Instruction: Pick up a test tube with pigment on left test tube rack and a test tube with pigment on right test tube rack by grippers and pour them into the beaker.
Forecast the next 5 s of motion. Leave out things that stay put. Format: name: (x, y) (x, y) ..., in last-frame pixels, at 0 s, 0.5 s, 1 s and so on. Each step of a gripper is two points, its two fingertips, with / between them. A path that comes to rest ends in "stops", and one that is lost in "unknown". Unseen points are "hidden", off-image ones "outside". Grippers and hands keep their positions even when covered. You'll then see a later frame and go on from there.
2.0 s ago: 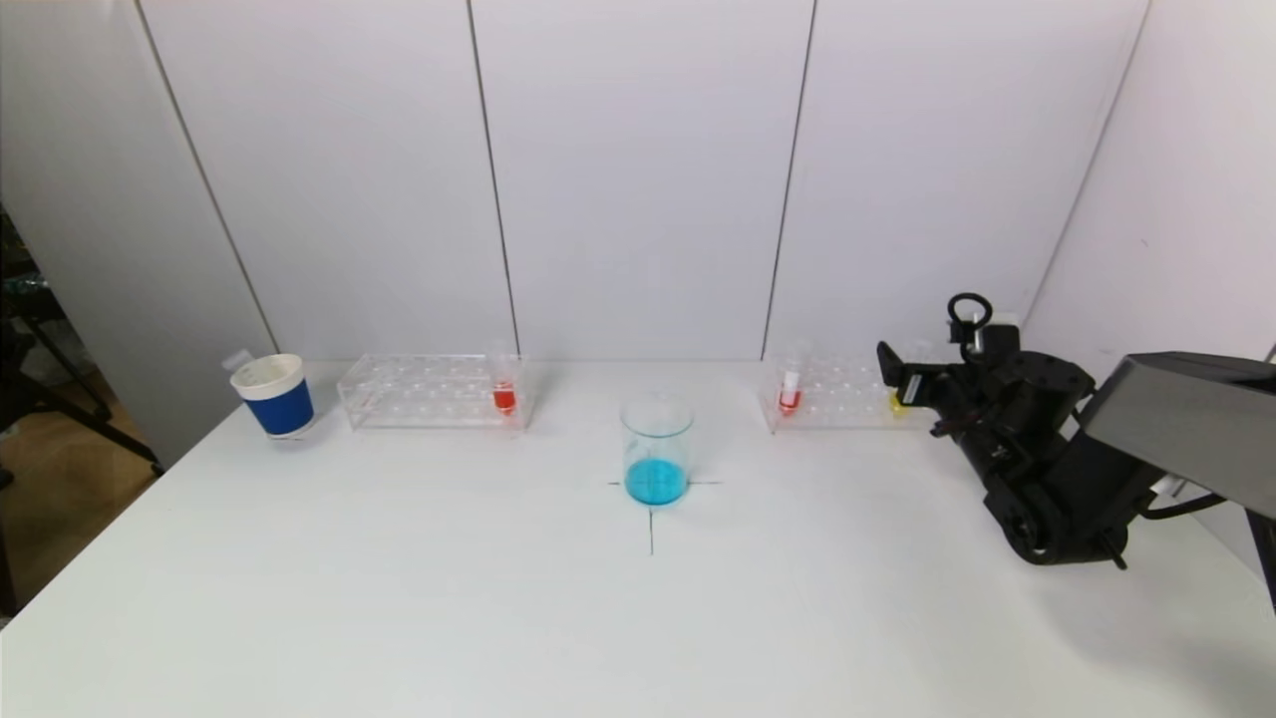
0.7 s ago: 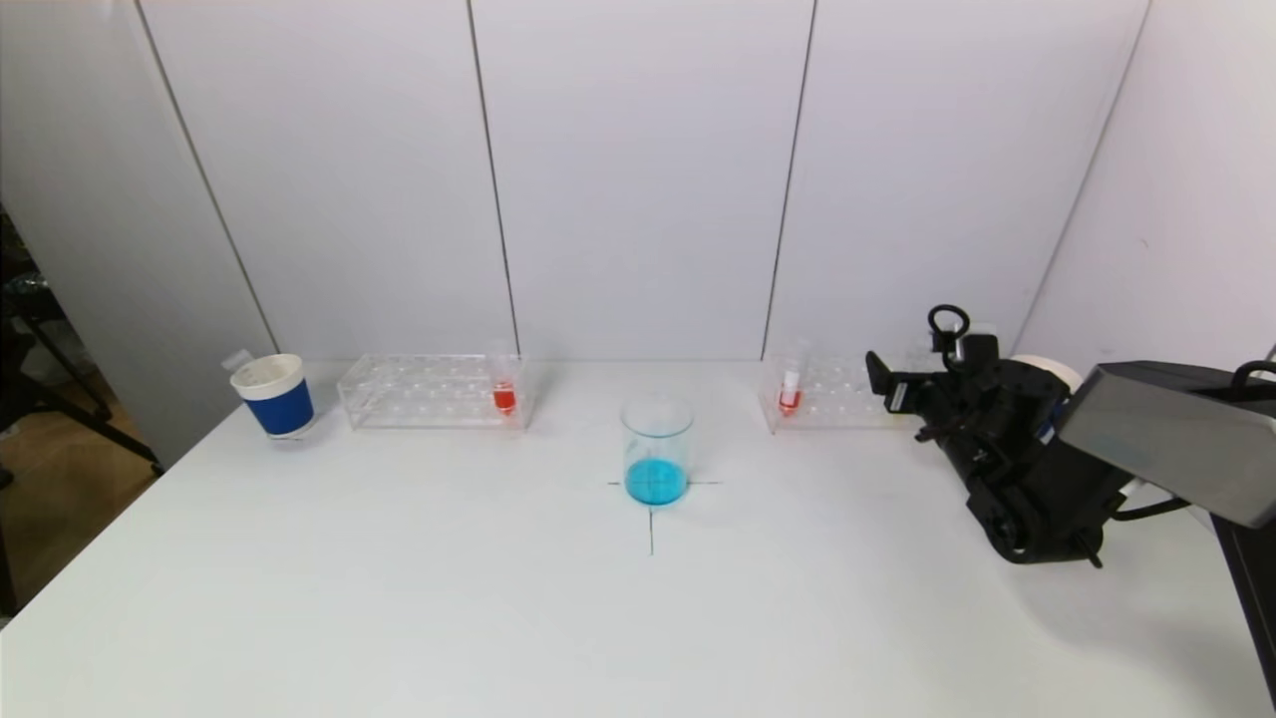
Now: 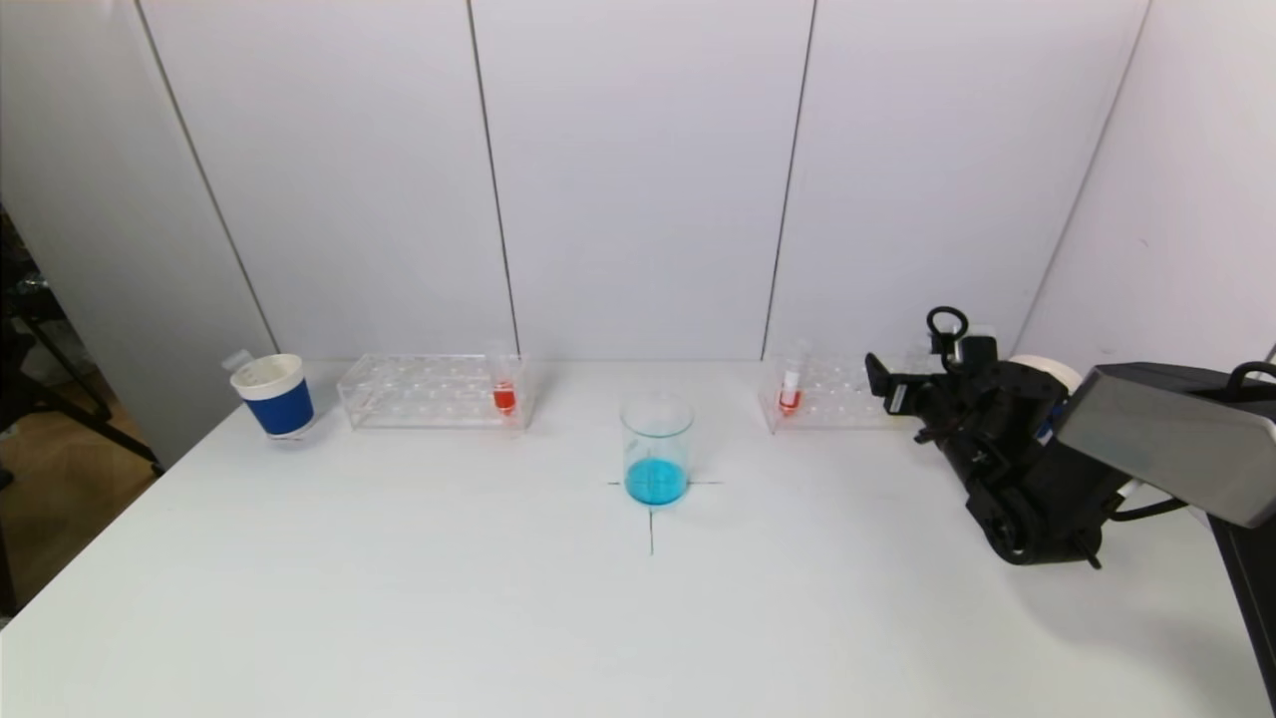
test tube with yellow pigment: (905, 379) (905, 379) (907, 379) (907, 379) (909, 377) (925, 356) (955, 303) (971, 227) (935, 169) (858, 174) (805, 236)
robot's right gripper: (880, 350)/(955, 355) (881, 351)/(954, 355) (905, 351)/(930, 353) (909, 351)/(928, 353) (910, 350)/(929, 351) (924, 329)/(944, 330) (951, 275)/(973, 276) (974, 191)/(999, 191) (931, 124)/(957, 122) (830, 131)/(854, 117) (763, 212)/(781, 192)

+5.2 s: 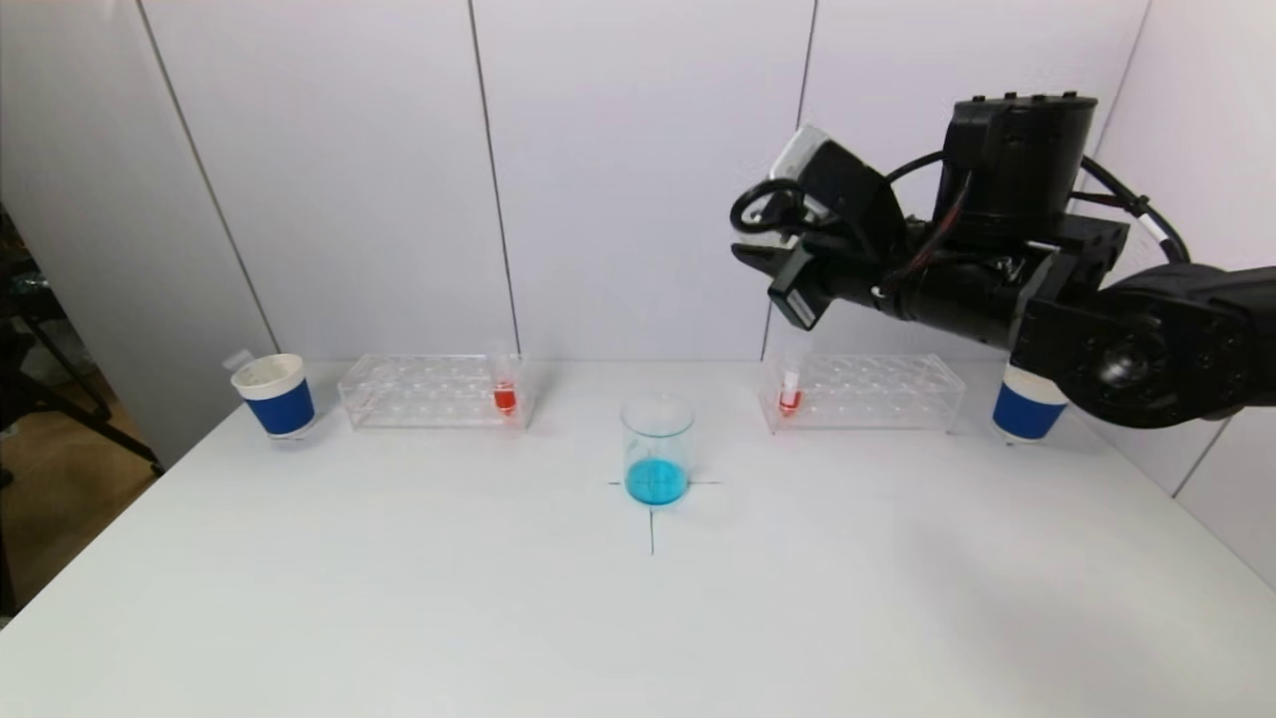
test tube with yellow pigment: (784, 261) (750, 289) (730, 339) (718, 369) (711, 363) (705, 351) (700, 345) (697, 344) (694, 345) (692, 339) (690, 332)
robot's right gripper: (743, 235)/(761, 213) (710, 272)/(722, 248) (684, 331)/(691, 307) (679, 367)/(683, 344) (678, 351)/(682, 330) (676, 346)/(679, 324) (674, 345)/(676, 324) (674, 351)/(675, 330) (675, 352)/(675, 332) (676, 342)/(675, 323) (675, 336)/(671, 319)

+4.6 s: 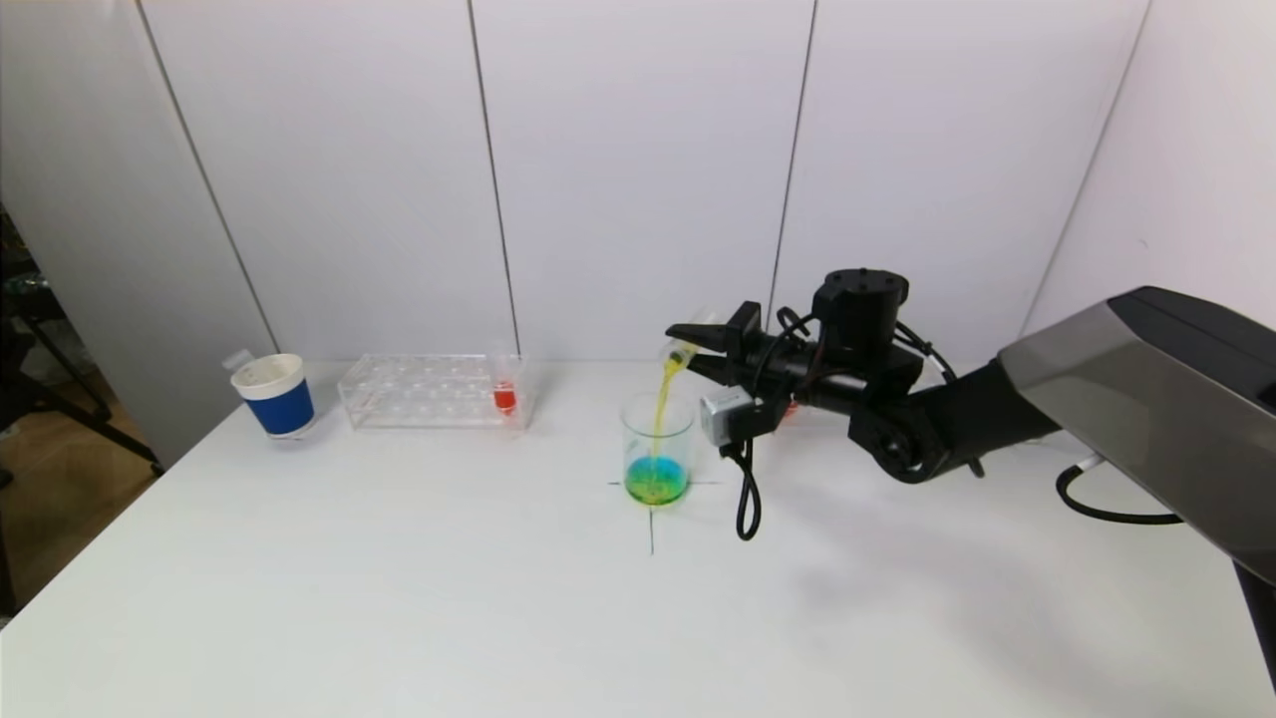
test tube with yellow pigment: (692, 337) (690, 331) (690, 328) (693, 329) (727, 289) (840, 204) (963, 183) (1086, 161) (1098, 198) (1101, 240) (1105, 281)
robot's right gripper: (675, 341)/(674, 323) (675, 336)/(671, 319) (673, 333)/(669, 317) (673, 338)/(670, 322) (686, 266)/(696, 243) (819, 160)/(842, 151) (972, 122)/(1000, 121) (1089, 119)/(1119, 122) (1135, 157)/(1164, 162) (1130, 205)/(1158, 210) (1112, 245)/(1139, 251)

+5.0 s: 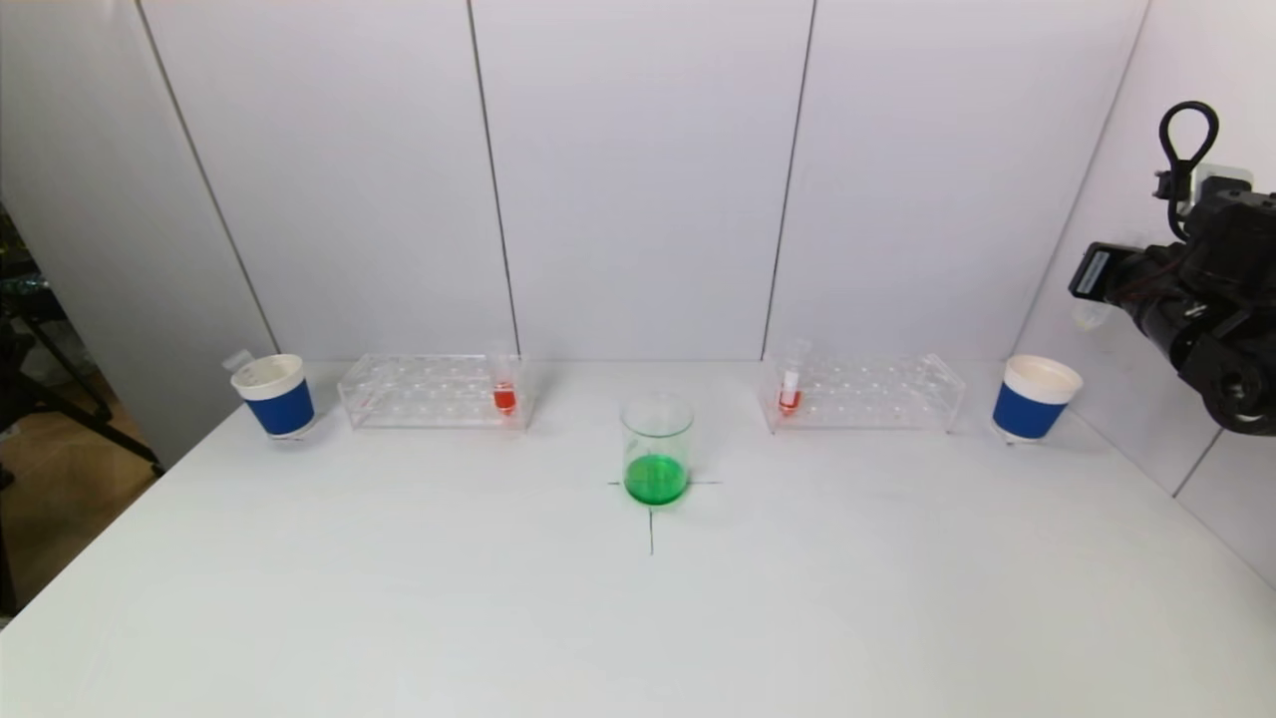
test tube with yellow pigment: (1105, 281) (1090, 320) (1074, 339) (1058, 357) (1048, 368) (1045, 371) (1045, 372) (1041, 377) stops
robot's right gripper: (1112, 245)/(1139, 251) (1096, 287)/(1122, 293) (1072, 313)/(1097, 319) (1069, 321)/(1093, 327) (1067, 333)/(1090, 338) (1067, 333)/(1091, 338) (1068, 331)/(1092, 336) (1051, 328)/(1111, 340) (1035, 322)/(1131, 341) (1040, 315)/(1138, 334) (1046, 300)/(1150, 314)

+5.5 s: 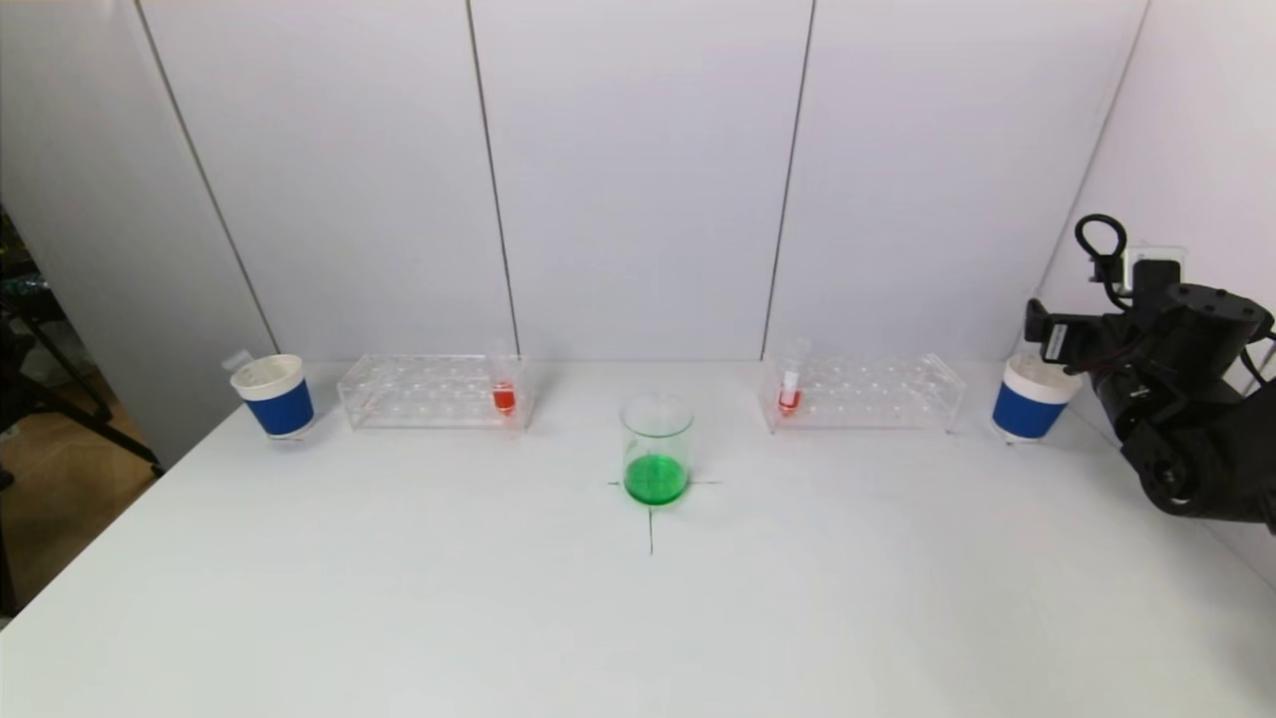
robot's right gripper: (1041, 297)/(1149, 307) (1016, 291)/(1126, 295) (1010, 304)/(1134, 305) (1083, 353)/(1225, 366) (1171, 407)/outside outside outside outside outside outside outside

